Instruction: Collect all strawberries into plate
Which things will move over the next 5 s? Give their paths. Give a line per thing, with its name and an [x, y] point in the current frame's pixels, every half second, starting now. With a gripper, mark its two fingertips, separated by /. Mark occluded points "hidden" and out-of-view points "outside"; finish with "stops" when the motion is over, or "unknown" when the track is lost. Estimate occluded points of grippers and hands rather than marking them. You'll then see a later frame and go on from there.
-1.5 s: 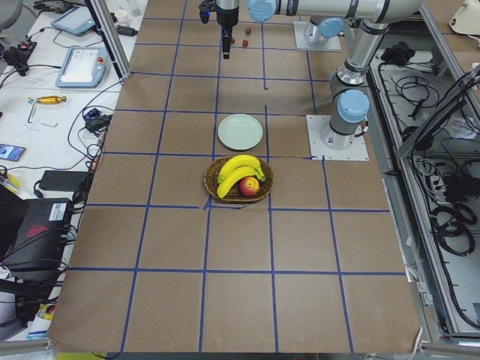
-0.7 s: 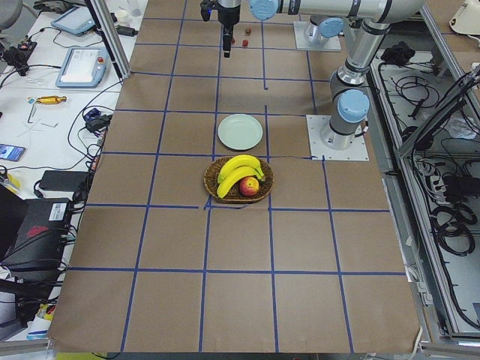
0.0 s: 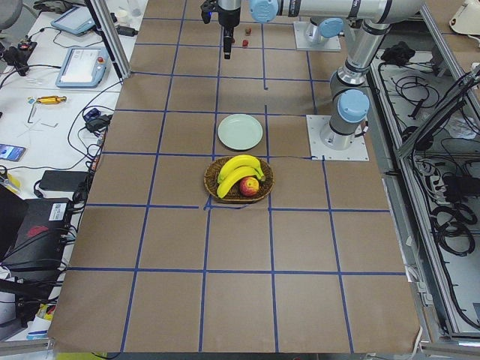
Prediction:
small red strawberry: [233, 40] hidden hidden hidden hidden hidden hidden hidden hidden [221, 48] [224, 63]
robot's right gripper: outside outside [226, 4]/outside [223, 21]/[224, 11] [228, 37]/[229, 27] [229, 44]/[230, 35] [231, 46]/[231, 37] [233, 47]/[233, 39] [230, 44]/[230, 40] [222, 49]/[222, 46] [225, 70]/[225, 66]

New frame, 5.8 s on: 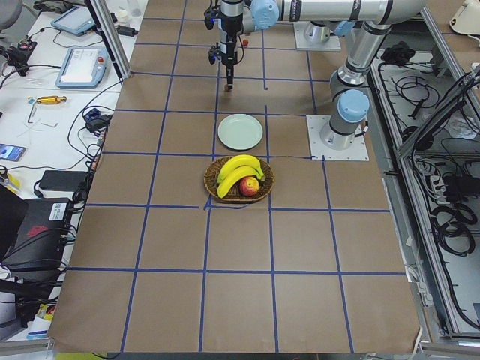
small red strawberry: [229, 87] [221, 88] [215, 89] stops
small red strawberry: [245, 43] [245, 43] [245, 43] [245, 43] [245, 43] [245, 43] [239, 57] [237, 69] [241, 82] [244, 88] [244, 88]
robot's right gripper: [231, 89]/[231, 84] [231, 79]/[232, 68] [234, 53]/[234, 42] [242, 47]/[241, 37] [246, 49]/[245, 41] [245, 47]/[245, 44] [236, 53]/[235, 50] [237, 76]/[237, 72] [244, 85]/[243, 81] [244, 77]/[244, 67] [240, 46]/[239, 36]

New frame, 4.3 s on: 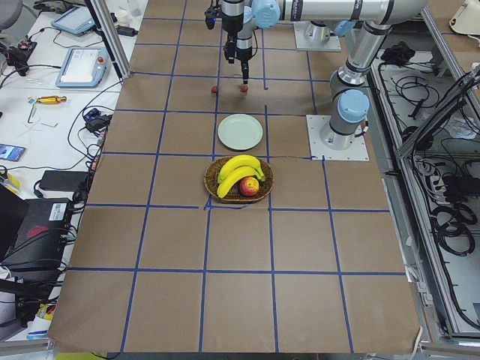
robot's right gripper: [245, 85]/[245, 77] [240, 62]/[240, 51] [240, 35]/[239, 26] [241, 27]/[240, 18] [248, 33]/[245, 24] [251, 35]/[248, 27] [251, 36]/[248, 29] [249, 34]/[248, 31] [240, 39]/[240, 36] [233, 59]/[234, 56] [235, 79]/[235, 76]

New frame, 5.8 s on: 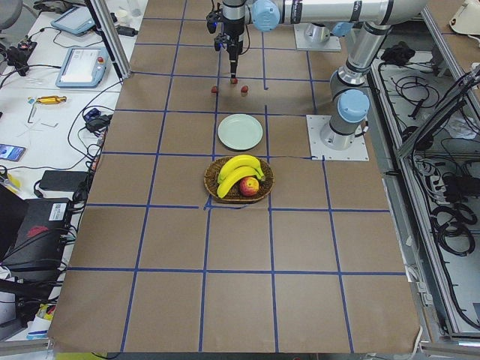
robot's left gripper: [234, 67]/[235, 53] [234, 68]/[235, 54] [233, 68]/[234, 54] [231, 69]/[232, 55] [224, 76]/[224, 63] [217, 88]/[217, 75] [210, 93]/[210, 81] [214, 96]/[214, 87] stops
robot's right gripper: [233, 80]/[235, 71] [231, 44]/[232, 34] [228, 4]/outside outside outside stops

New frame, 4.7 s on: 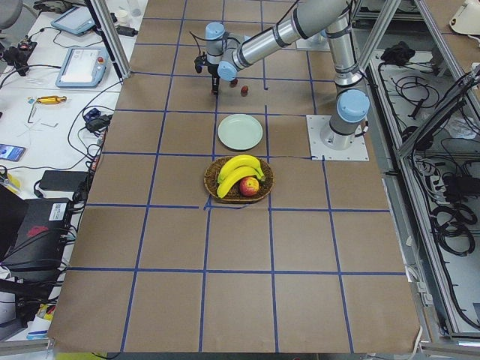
small red strawberry: [215, 89] [220, 95] [225, 100] [232, 111] [242, 125] [253, 134] stops
robot's left gripper: [216, 95]/[216, 90] [215, 92]/[216, 88] [222, 95]/[223, 91] [236, 121]/[237, 116] [244, 135]/[245, 129] [231, 117]/[233, 104] [236, 93]/[236, 80] [243, 93]/[242, 81] [244, 96]/[243, 86] [244, 94]/[244, 90] [239, 94]/[239, 90]

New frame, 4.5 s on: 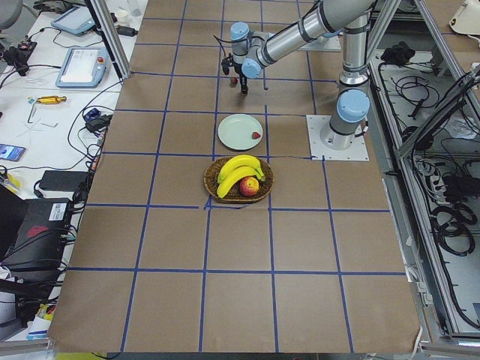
small red strawberry: [245, 89] [243, 99] [241, 109] [239, 119] [237, 121] [235, 122] stops
robot's left gripper: [244, 94]/[244, 90] [238, 95]/[238, 90] [238, 110]/[238, 105] [239, 124]/[240, 119] [236, 121]/[238, 111] [228, 92]/[228, 79] [225, 80]/[223, 67] [231, 85]/[228, 74] [235, 89]/[232, 78] [234, 86]/[233, 82] [231, 83]/[231, 79]

